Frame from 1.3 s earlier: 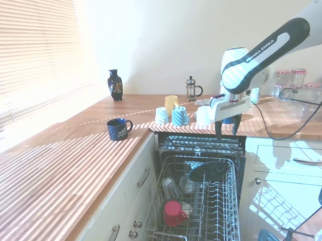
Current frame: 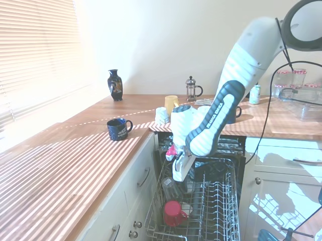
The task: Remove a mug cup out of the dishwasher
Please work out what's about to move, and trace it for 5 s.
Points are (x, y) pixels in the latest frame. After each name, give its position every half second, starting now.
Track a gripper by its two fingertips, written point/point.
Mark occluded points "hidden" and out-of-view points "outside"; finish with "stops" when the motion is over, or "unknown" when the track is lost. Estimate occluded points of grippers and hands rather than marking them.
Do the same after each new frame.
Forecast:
red mug: (174, 214) (174, 214) (174, 214) (174, 214) (174, 214) (174, 213) (172, 210) (171, 207) (172, 197) (181, 160) (193, 132)
gripper: (191, 176)/(185, 189) (189, 198)/(185, 212) (187, 210)/(184, 226) (185, 214)/(181, 231) (185, 211)/(182, 227) (184, 206)/(180, 220) (182, 209)/(180, 217) (181, 212)/(181, 213) (179, 202)/(179, 202) (183, 165)/(183, 165) (205, 133)/(205, 133)

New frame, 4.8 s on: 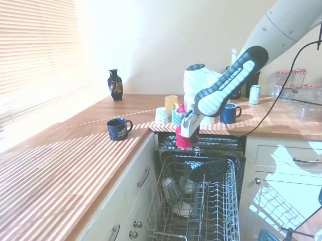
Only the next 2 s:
red mug: (186, 137) (204, 125) (209, 119) (210, 118) (212, 117)
gripper: (195, 140)/(195, 140) (212, 128)/(212, 128) (217, 123)/(217, 123) (219, 121)/(219, 121) (219, 122)/(219, 122)

